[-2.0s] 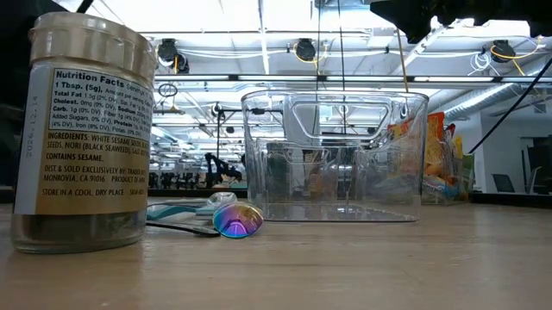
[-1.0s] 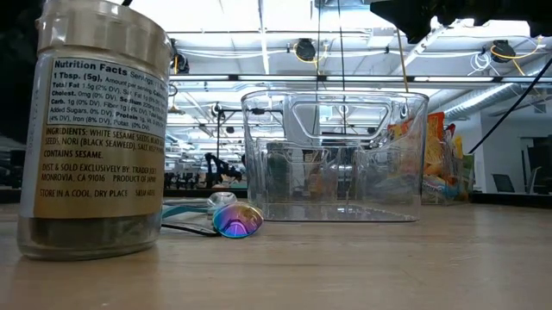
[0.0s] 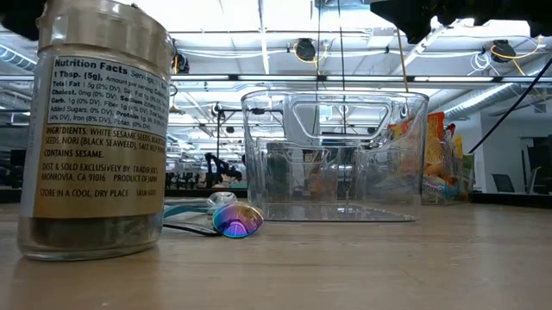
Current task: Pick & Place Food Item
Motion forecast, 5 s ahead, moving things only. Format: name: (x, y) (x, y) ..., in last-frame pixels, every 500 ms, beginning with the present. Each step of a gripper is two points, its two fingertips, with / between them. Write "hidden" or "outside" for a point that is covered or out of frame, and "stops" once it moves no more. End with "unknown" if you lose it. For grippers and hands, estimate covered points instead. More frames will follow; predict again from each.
sesame seasoning jar with tan label: (96, 127) (115, 131) (109, 125) (148, 84) (193, 12) (228, 9) (262, 7) (276, 2) (298, 0) (318, 0) (307, 2)
robot's left gripper: (155, 70)/outside (174, 121)/(68, 89) (182, 76)/(69, 32) (184, 77)/(94, 45) outside outside outside outside outside outside outside
robot's right gripper: outside/(371, 6) outside/(371, 6) outside/(371, 6) outside/(371, 6) outside/(355, 15) (285, 21)/(284, 44) (302, 8)/(296, 36) outside/(265, 16) outside/(282, 6) outside/(310, 2) outside/(291, 22)

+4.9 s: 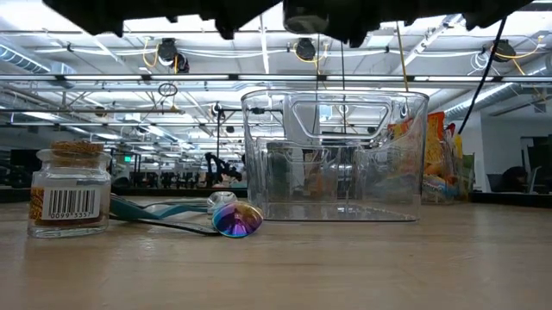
sesame seasoning jar with tan label: (308, 2) (305, 3) (292, 9) (282, 18) (279, 21) (273, 27) (286, 37) (288, 38) (297, 48) (311, 86) (313, 138)
robot's left gripper: outside (294, 10)/outside (299, 13)/outside (298, 26)/outside outside (289, 29)/(285, 5) (300, 47)/(299, 27) (300, 46)/(299, 26) (287, 44)/(288, 15) (252, 15)/outside (253, 15)/outside
robot's right gripper: outside/(295, 17) outside/(290, 18) (274, 1)/(274, 27) (258, 19)/(261, 41) (274, 20)/(275, 43) outside/(303, 20) outside/(275, 24) outside/(288, 21) (297, 3)/(296, 29) (304, 42)/(312, 56) (305, 114)/(316, 123)

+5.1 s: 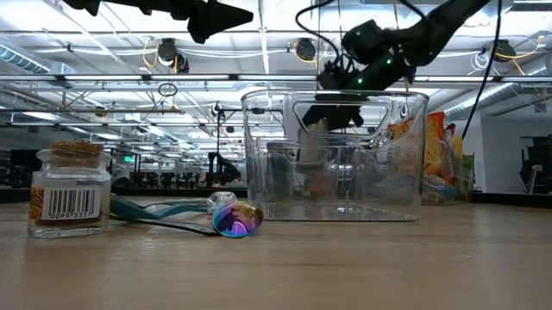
sesame seasoning jar with tan label: (313, 149) (314, 162) (317, 168) stops
chili powder jar with black lid: hidden hidden hidden hidden hidden hidden hidden hidden (32, 134) (83, 142) (86, 141)
robot's left gripper: (253, 15)/outside (253, 14)/outside (253, 15)/outside (253, 15)/outside (253, 15)/outside outside outside outside (54, 70)/outside (114, 119)/outside (158, 154)/(66, 134)
robot's right gripper: (303, 122)/(313, 129) (295, 134)/(306, 141) (305, 151)/(317, 154) (302, 140)/(315, 143) (308, 57)/(310, 74) outside/(317, 0) outside stops

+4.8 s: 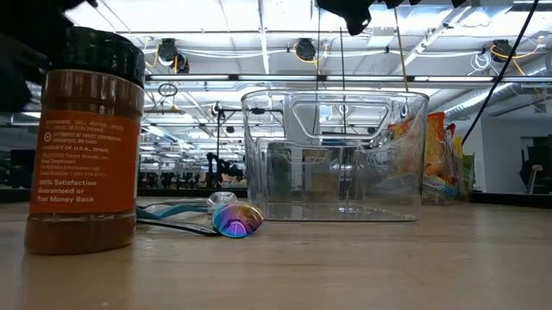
chili powder jar with black lid: (87, 142) (84, 139) (115, 84) (196, 5) (244, 8) (256, 8) (285, 1) (284, 0) (286, 0) (280, 0) (275, 6)
robot's left gripper: (134, 148)/(28, 124) (173, 156)/(97, 153) (145, 98)/(89, 72) outside outside outside outside outside outside outside (277, 9)/outside
robot's right gripper: outside outside/(319, 0) outside/(319, 1) outside (238, 5)/(240, 37) (240, 7)/(241, 22) outside outside/(271, 2) outside (278, 2)/(276, 25) (313, 2)/(306, 28)

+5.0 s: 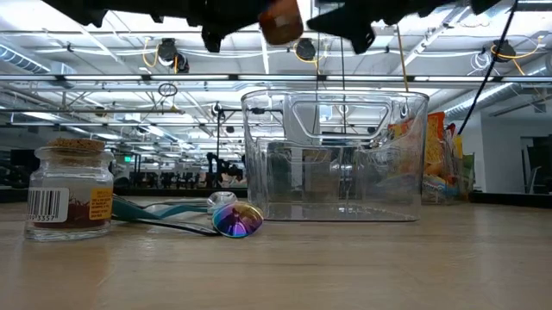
chili powder jar with black lid: (275, 6) (267, 36) (266, 43) (265, 51) (266, 48) (290, 57) (316, 105) (326, 148) (325, 161) (324, 168) (323, 170)
robot's left gripper: (277, 9)/outside (270, 50)/(272, 38) (268, 60)/(270, 50) (267, 62)/(269, 51) (268, 59)/(270, 49) (251, 36)/(251, 8) (234, 47)/(234, 15) (235, 47)/(237, 17) (235, 47)/(237, 17) (235, 48)/(236, 18) (234, 43)/(233, 12)
robot's right gripper: (313, 2)/(306, 28) outside (260, 2)/(263, 31) (258, 15)/(259, 42) (254, 22)/(255, 39) (272, 22)/(274, 36) (304, 88)/(312, 88) (314, 135)/(322, 137) (316, 148)/(323, 148) (312, 148)/(320, 149) (313, 133)/(321, 134)

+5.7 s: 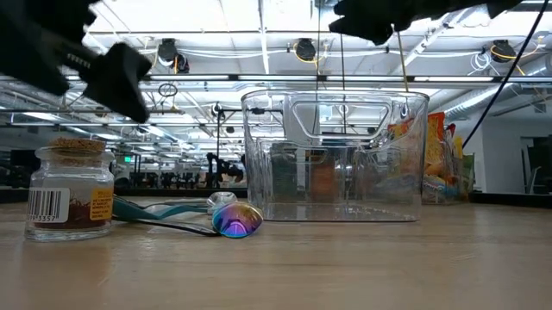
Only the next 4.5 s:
small glass jar with cork: (71, 190) (69, 189) (68, 189) (66, 188) (140, 105) (214, 23) (225, 43) (226, 40) (240, 33) (259, 29)
teal plastic spoon: (158, 209) (156, 210) (155, 210) (154, 211) (180, 194) (206, 177) (176, 210) stops
robot's left gripper: (149, 127)/(69, 107) (130, 189)/(33, 191) (126, 194)/(51, 198) (108, 204)/(58, 208) (122, 180)/(85, 177) (230, 41)/(222, 22) (235, 59)/(232, 46) (238, 52)/(236, 39) (241, 27)/(236, 6) (214, 11)/outside
robot's right gripper: (333, 13)/(329, 29) (329, 18)/(325, 32) (328, 18)/(325, 33) (328, 18)/(325, 33) (328, 18)/(325, 33) (307, 29)/(305, 44) (247, 40)/(249, 59) (217, 51)/(223, 67) (219, 48)/(223, 60) (276, 32)/(278, 43)

